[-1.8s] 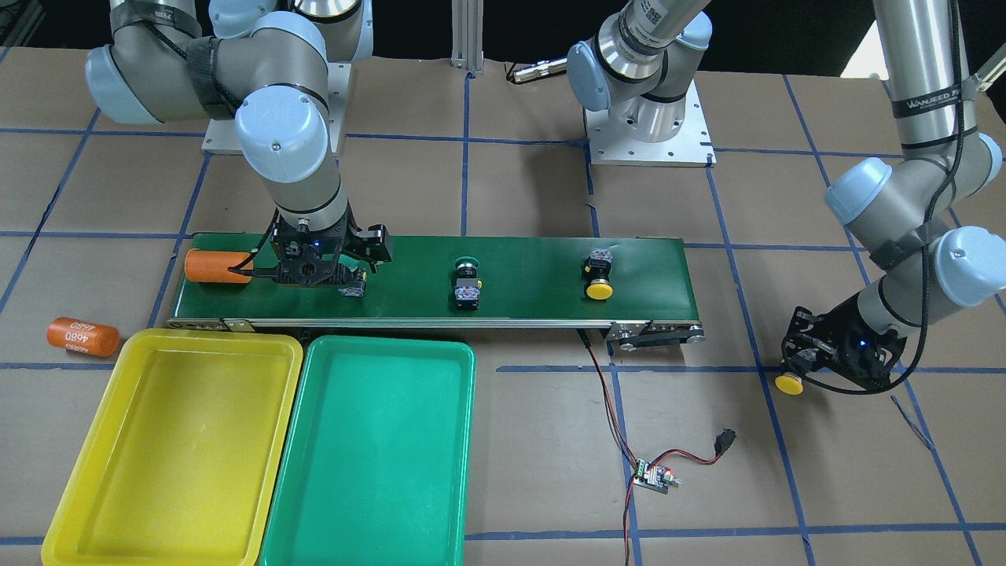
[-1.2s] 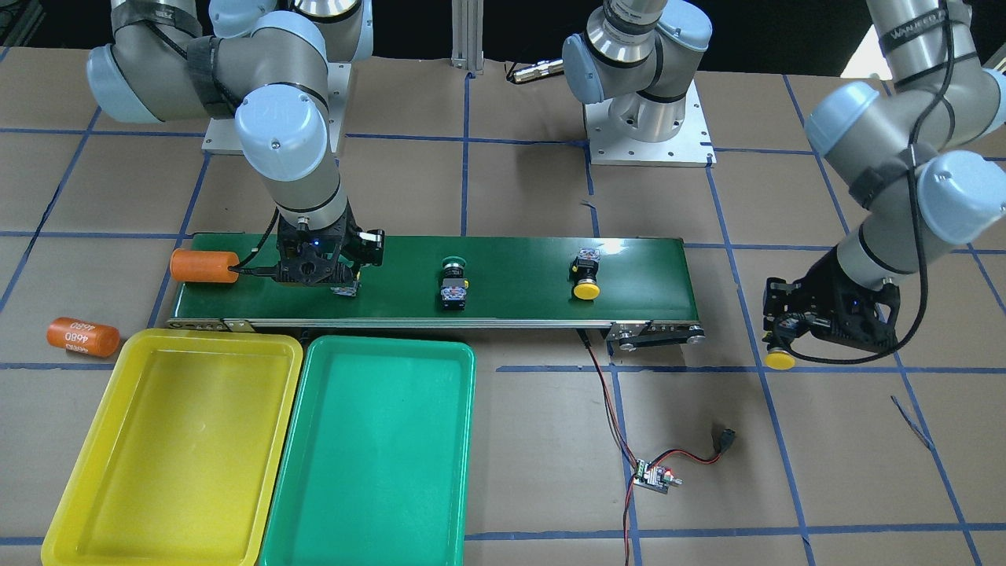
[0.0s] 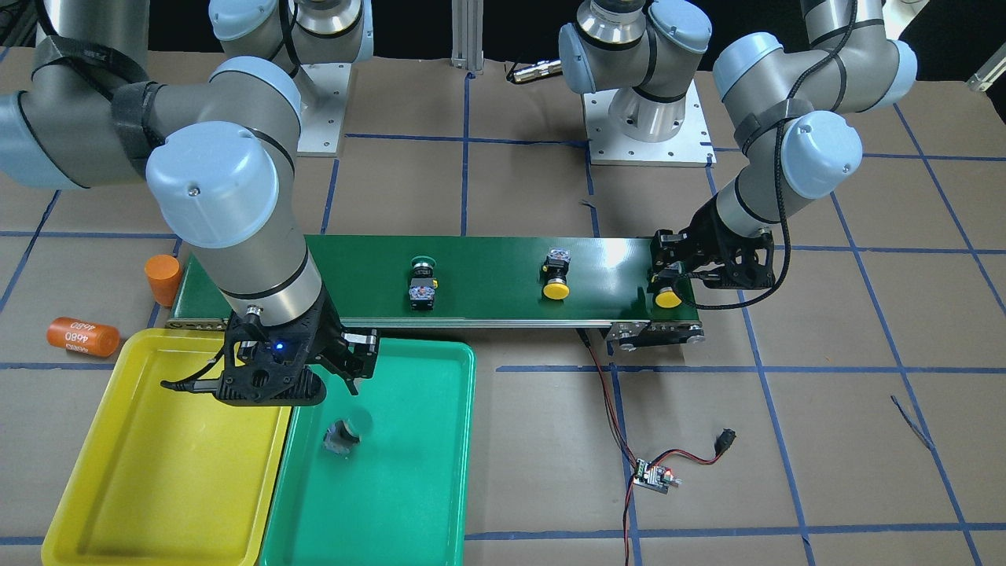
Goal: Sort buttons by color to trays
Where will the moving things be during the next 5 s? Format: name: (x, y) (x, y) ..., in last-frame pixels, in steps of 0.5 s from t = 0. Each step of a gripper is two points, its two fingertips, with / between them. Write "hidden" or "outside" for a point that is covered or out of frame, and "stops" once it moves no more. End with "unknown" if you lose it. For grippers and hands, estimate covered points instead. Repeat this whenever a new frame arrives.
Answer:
green push button: (344, 434) (360, 453) (376, 472) stops
green push button: (421, 283) (410, 283) (399, 283) (387, 283) (374, 283) (365, 285) (357, 287) (346, 344) (349, 365) (356, 376) (357, 377)
yellow push button: (555, 275) (544, 274) (534, 274) (522, 274) (511, 274) (500, 274) (490, 274) (478, 274) (467, 274) (456, 274) (445, 274)
yellow push button: (666, 283) (655, 282) (644, 281) (633, 281) (622, 281) (611, 281) (600, 281) (588, 281) (578, 281) (567, 281) (557, 281)
robot's left gripper: (682, 268)/(656, 268) (736, 269)/(680, 269) (756, 207)/(688, 202) (695, 182)/(625, 172) (715, 184)/(645, 174) (716, 185)/(646, 176) (715, 186)/(645, 178) (716, 188)/(646, 180) stops
robot's right gripper: (354, 386)/(313, 386) (368, 383)/(293, 384) (334, 357)/(263, 359) (340, 279)/(279, 281) (360, 259)/(303, 259) (387, 269)/(333, 271) (373, 280)/(347, 281) (361, 324)/(339, 324) (360, 393)/(334, 394) (377, 390)/(309, 393) (360, 367)/(291, 369)

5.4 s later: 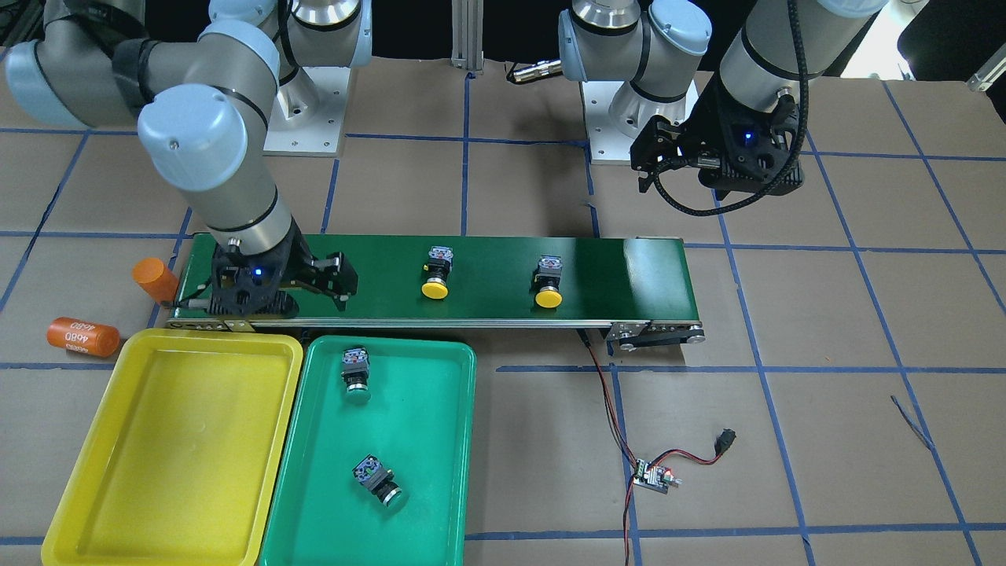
yellow push button: (437, 274) (426, 274) (414, 273) (403, 273) (391, 272) (379, 272) (365, 272) (352, 272) (340, 272) (319, 280) (286, 300)
yellow push button: (549, 281) (537, 281) (526, 281) (514, 281) (503, 281) (492, 281) (479, 281) (466, 281) (454, 281) (443, 281) (431, 281)
robot's right gripper: (340, 304)/(276, 305) (345, 275)/(286, 275) (340, 273)/(282, 272) (320, 280)/(258, 278) (320, 271)/(258, 268) (323, 275)/(261, 272) (328, 280)/(268, 276) (336, 279)/(276, 274) (356, 274)/(298, 270) (351, 274)/(311, 271) (334, 276)/(314, 275)

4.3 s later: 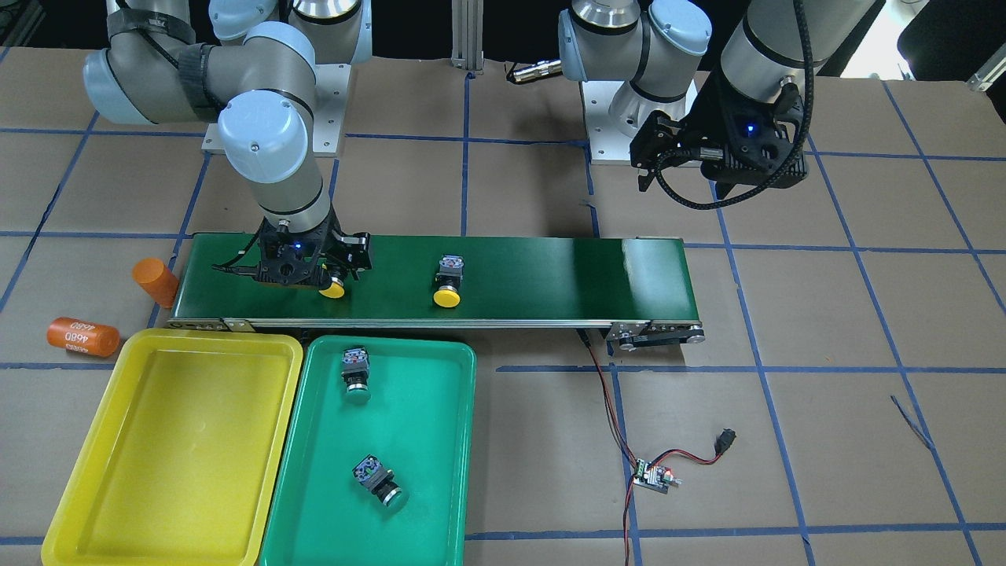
yellow push button: (333, 272) (300, 292) (268, 311) (234, 341) (200, 380) (167, 418) stops
yellow push button: (448, 281) (436, 281) (424, 281) (412, 281) (400, 281) (388, 281) (376, 281) (364, 280) (353, 280) (344, 281) (334, 281)
robot's right gripper: (355, 274)/(304, 270) (343, 274)/(318, 272) (312, 292)/(291, 291) (200, 377)/(176, 379) (173, 400)/(144, 404) (218, 355)/(164, 360) (305, 283)/(254, 281) (338, 260)/(287, 258) (355, 259)/(299, 257) (359, 267)/(306, 266) (355, 272)/(312, 271)

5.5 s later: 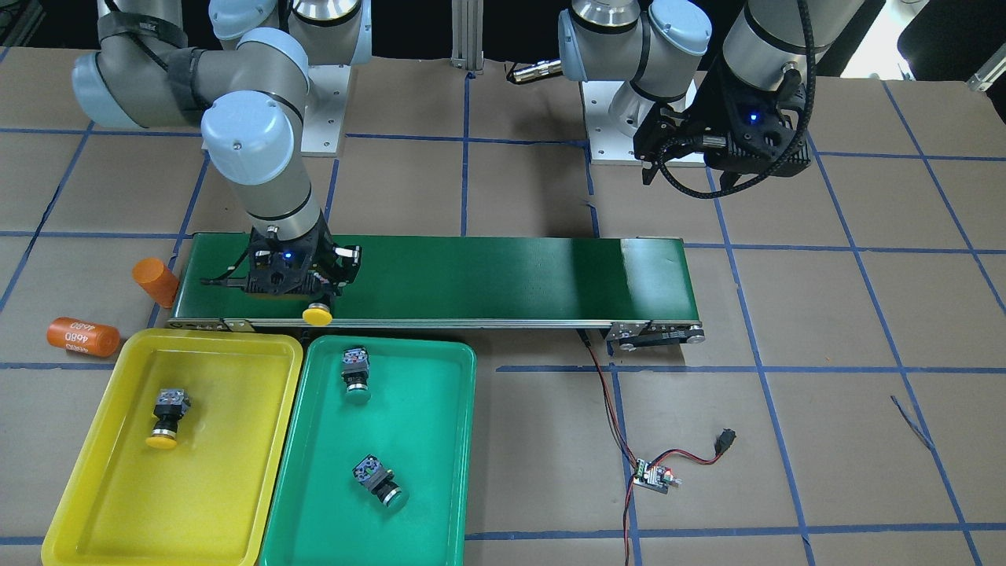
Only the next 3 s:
yellow push button: (321, 300) (266, 358) (232, 398) (238, 402) (244, 407) stops
robot's right gripper: (337, 290)/(311, 289) (290, 354)/(260, 356) (238, 379)/(208, 382) (245, 345)/(187, 350) (266, 233)/(194, 238) (306, 197)/(237, 199) (311, 214)/(228, 213)

